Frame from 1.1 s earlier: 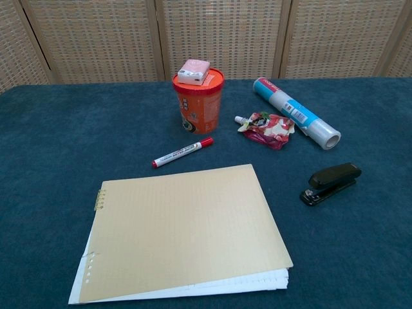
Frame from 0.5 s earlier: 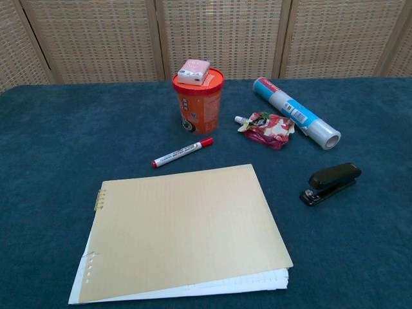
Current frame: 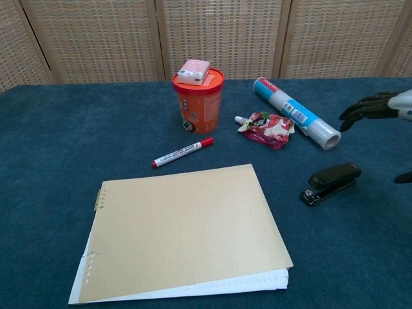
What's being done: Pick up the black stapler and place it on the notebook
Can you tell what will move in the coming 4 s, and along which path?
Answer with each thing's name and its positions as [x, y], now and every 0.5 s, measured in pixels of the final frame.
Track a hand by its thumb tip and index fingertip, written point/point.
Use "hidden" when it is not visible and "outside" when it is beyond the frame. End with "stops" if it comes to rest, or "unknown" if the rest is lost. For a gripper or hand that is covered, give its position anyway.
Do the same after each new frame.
black stapler: [331, 183] [331, 183] [328, 179] [306, 163] [232, 179] [198, 216] [196, 231] stops
five-fingered robot hand: [395, 180]/[341, 130] [344, 192]/[313, 171] [325, 194]/[310, 180] [305, 179]/[290, 166] [233, 192]/[214, 181] [200, 228]/[147, 196] [237, 197]/[156, 145] [294, 133]/[214, 77] outside

